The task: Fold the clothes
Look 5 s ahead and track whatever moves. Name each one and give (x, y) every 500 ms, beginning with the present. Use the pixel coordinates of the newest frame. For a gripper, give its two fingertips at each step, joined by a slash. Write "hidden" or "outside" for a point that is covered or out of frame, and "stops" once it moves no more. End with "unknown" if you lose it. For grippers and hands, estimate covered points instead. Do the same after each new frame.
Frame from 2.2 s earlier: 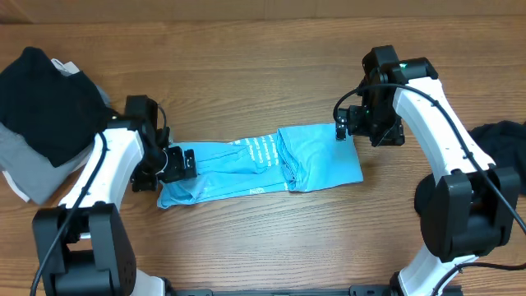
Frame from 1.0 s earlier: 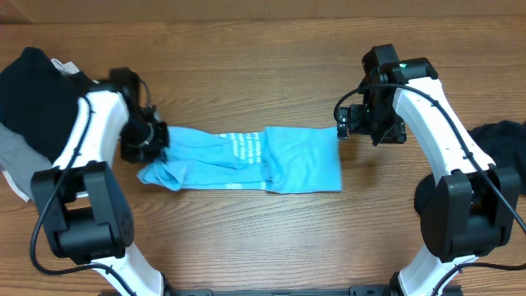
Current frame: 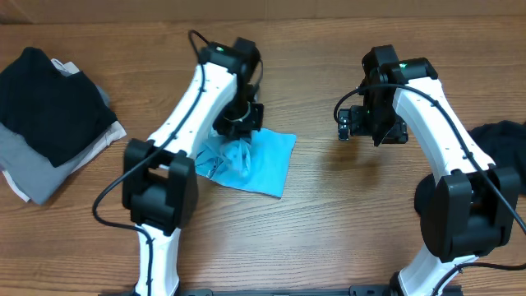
robot's left gripper: (247, 140)/(248, 140) (250, 143)/(251, 143) (248, 145)/(269, 146) (220, 155)/(239, 152) (222, 150)/(245, 146) (227, 171)/(246, 161) (221, 170)/(238, 159) (224, 163)/(226, 162) (215, 188)/(215, 188) (216, 193)/(217, 192) (191, 160)/(198, 157)
robot's right gripper: (342, 139)/(381, 141) (341, 139)/(381, 141) (341, 140)/(380, 142) (319, 138)/(352, 138) (323, 141)/(357, 140) (324, 142)/(358, 141) (324, 142)/(358, 141) (324, 144)/(359, 143) (324, 143)/(359, 143) (323, 143)/(357, 143) (290, 152)/(320, 149)

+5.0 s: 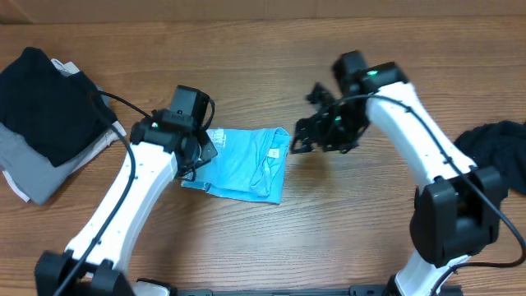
light blue t-shirt: (238, 164) (238, 165) (238, 166) (238, 166) (237, 165) (236, 165) (236, 165) (235, 181) (235, 184) stops
robot's left gripper: (191, 160)/(198, 157) (202, 188)/(204, 188) (202, 192)/(204, 191) (202, 192)/(204, 191) (202, 187)/(207, 185) (196, 118)/(214, 113) (187, 145)/(204, 140) (186, 191)/(187, 191) (175, 192)/(206, 183) (216, 131)/(246, 134) (239, 160)/(253, 162)
robot's right gripper: (290, 152)/(320, 149) (258, 166)/(282, 162) (253, 181)/(274, 176) (282, 180)/(299, 178) (301, 178)/(321, 178) (254, 179)/(274, 175) (250, 193)/(269, 191) (289, 172)/(308, 171) (315, 154)/(336, 154) stops

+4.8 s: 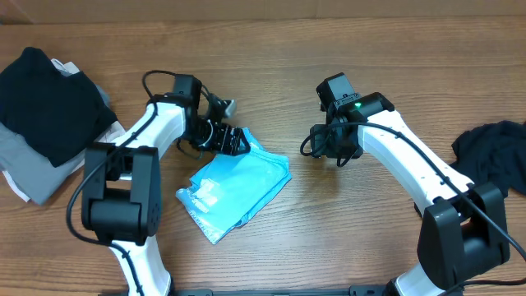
light blue t-shirt: (235, 184) (236, 189) (172, 156) (108, 123) (49, 100) (48, 112) (47, 113) (45, 115) stops
robot's left gripper: (227, 148)/(250, 149) (245, 161)/(245, 161) (195, 106)/(196, 106) (111, 97)/(112, 97) (26, 79)/(30, 77) (7, 87)/(16, 78) outside (11, 87)/(19, 80) (23, 111)/(41, 91) (1, 49)/(39, 33) (147, 98)/(189, 96)
robot's right gripper: (314, 152)/(336, 152) (314, 152)/(336, 152) (318, 150)/(340, 151) (332, 148)/(355, 150) (333, 149)/(355, 151) (333, 149)/(355, 152) (333, 149)/(356, 152) (333, 151)/(356, 153) (333, 154)/(359, 157) (314, 141)/(351, 147) (327, 108)/(363, 114)

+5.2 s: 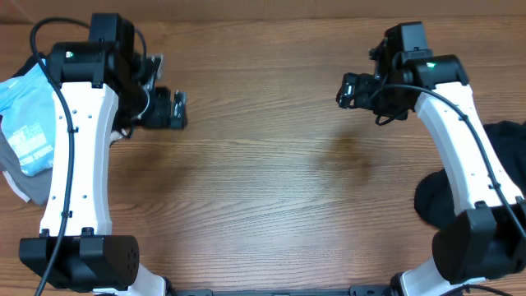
robot's left gripper: (141, 126)/(185, 123) (125, 144)/(174, 143) (124, 187)/(172, 182) (125, 192)/(173, 186) (126, 192)/(173, 186) (125, 192)/(173, 186) (125, 192)/(173, 186) (125, 192)/(173, 186) (126, 199)/(174, 193) (148, 187)/(190, 186) (144, 169)/(189, 173)
robot's right gripper: (338, 99)/(375, 107) (361, 105)/(404, 110) (374, 147)/(418, 154) (367, 151)/(409, 158) (379, 156)/(424, 155) (376, 163)/(420, 158) (372, 167)/(414, 165) stops

